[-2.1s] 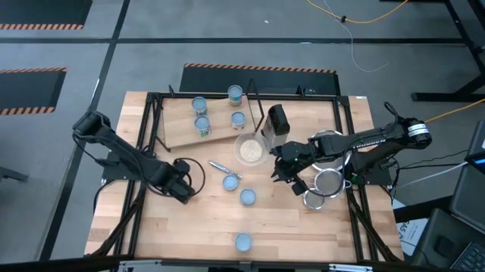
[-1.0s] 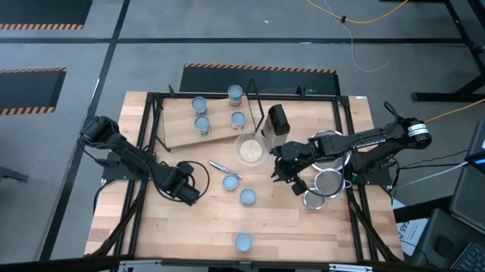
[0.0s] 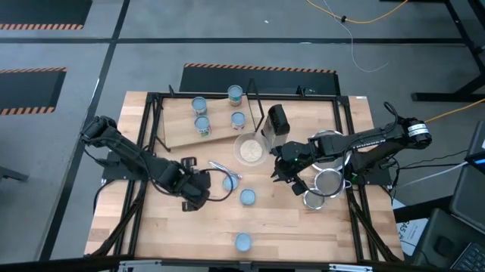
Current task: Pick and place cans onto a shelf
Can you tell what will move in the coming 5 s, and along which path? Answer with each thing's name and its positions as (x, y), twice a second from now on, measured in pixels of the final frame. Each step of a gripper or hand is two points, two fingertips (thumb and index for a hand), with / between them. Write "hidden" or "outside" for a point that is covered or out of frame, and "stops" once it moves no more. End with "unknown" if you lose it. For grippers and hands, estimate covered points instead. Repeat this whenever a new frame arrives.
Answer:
robot's left gripper: (199, 185)/(199, 185) (197, 158)/(197, 158) (189, 134)/(189, 134) (183, 124)/(183, 124) (182, 116)/(182, 116) (180, 114)/(180, 115) (180, 115)/(180, 116) (181, 115)/(181, 116) (182, 114)/(181, 118) (182, 113)/(181, 116) (181, 109)/(181, 112)

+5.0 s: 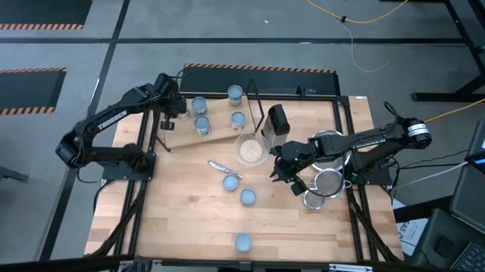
robot's left gripper: (181, 109)/(181, 112) (197, 129)/(196, 133) (217, 150)/(216, 153) (224, 172)/(223, 176) (227, 188)/(226, 191) (230, 189)/(230, 192) (230, 187)/(230, 191) (230, 188)/(230, 191) (230, 189)/(230, 190) stops

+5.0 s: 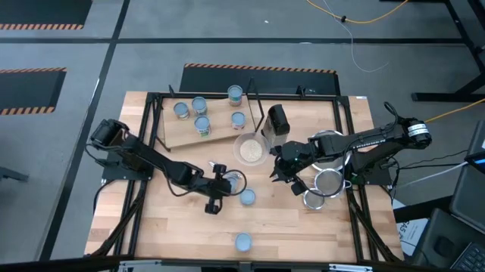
can with blue lid: (230, 182) (225, 172) (193, 143) (177, 131) (179, 129) (183, 127) (183, 125) hidden hidden hidden (183, 129)
robot's left gripper: (231, 192)/(231, 192) (226, 180)/(226, 180) (196, 150)/(196, 151) (180, 136)/(180, 136) (183, 136)/(183, 136) (189, 133)/(189, 133) (187, 131)/(187, 131) (187, 134)/(187, 135) (187, 134)/(187, 136) (186, 132)/(187, 135) (189, 127)/(190, 129)

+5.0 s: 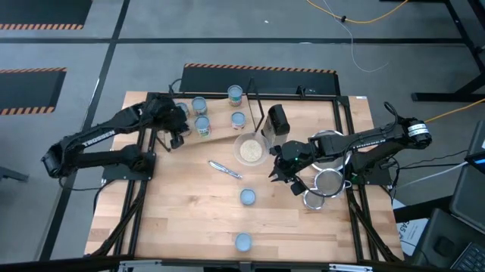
can with blue lid: (242, 242) (242, 242) (242, 242) (242, 242) (242, 242) (242, 242) (242, 242) (243, 242) (245, 242) (247, 241) (244, 232)
robot's left gripper: (189, 127)/(190, 129) (194, 148)/(195, 150) (209, 175)/(209, 178) (221, 208)/(221, 211) stops
robot's right gripper: (271, 182)/(269, 178) (268, 183)/(266, 179) (264, 196)/(258, 187) (260, 229)/(256, 219) (247, 240)/(244, 230) (246, 238)/(243, 228) (245, 238)/(243, 228) (245, 238)/(243, 228) (245, 235)/(244, 231) (245, 233)/(245, 233) (241, 227)/(241, 227)

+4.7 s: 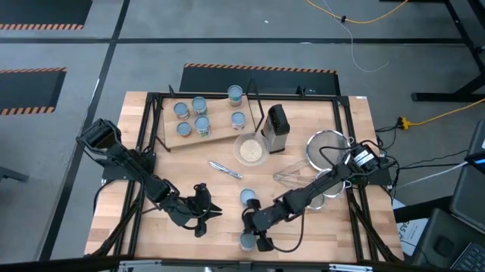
can with blue lid: (248, 241) (242, 225) (234, 177) (226, 109) (223, 104) (221, 104) (221, 107) stops
hand on the right: outside outside outside outside (244, 264)/(243, 254) (243, 261)/(243, 251) (241, 258)/(241, 247) (239, 256)/(239, 245) (238, 255)/(237, 243) stops
robot's left gripper: (222, 211)/(222, 214) (222, 211)/(222, 214) (223, 211)/(223, 214) (229, 195)/(229, 198) (230, 192)/(231, 194) stops
robot's right gripper: (244, 233)/(244, 233) (236, 219)/(236, 219) (228, 167)/(228, 166) (224, 101)/(224, 101) (223, 88)/(223, 88) (217, 99)/(217, 99) (219, 101)/(219, 101) (219, 102)/(219, 101) (219, 102)/(219, 101) stops

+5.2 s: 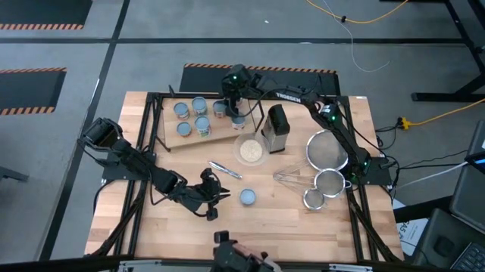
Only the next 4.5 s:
can with blue lid: (220, 109) (220, 109) (220, 110) (220, 110) (220, 110) (220, 110) (222, 107) (220, 127) (213, 167) (212, 193)
hand on the right: (235, 256)/(233, 245) (234, 260)/(233, 251) (233, 265)/(232, 256) (233, 267)/(232, 259) (233, 267)/(232, 258) (233, 268)/(232, 259) (235, 270)/(234, 264) outside outside outside
robot's left gripper: (230, 192)/(231, 195) (230, 192)/(231, 195) (230, 192)/(231, 195) (230, 192)/(231, 195) (230, 192)/(231, 195) (230, 193)/(231, 196) (230, 194)/(230, 196) (225, 208)/(224, 211) (199, 218)/(199, 221) (197, 193)/(198, 196)
robot's right gripper: (217, 103)/(217, 99) (220, 107)/(220, 103) (217, 115)/(216, 110) (218, 114)/(218, 110) (218, 114)/(217, 110) (218, 115)/(217, 112) (220, 113)/(220, 113) (221, 125)/(221, 125) (217, 175)/(217, 175) (216, 201)/(216, 201)

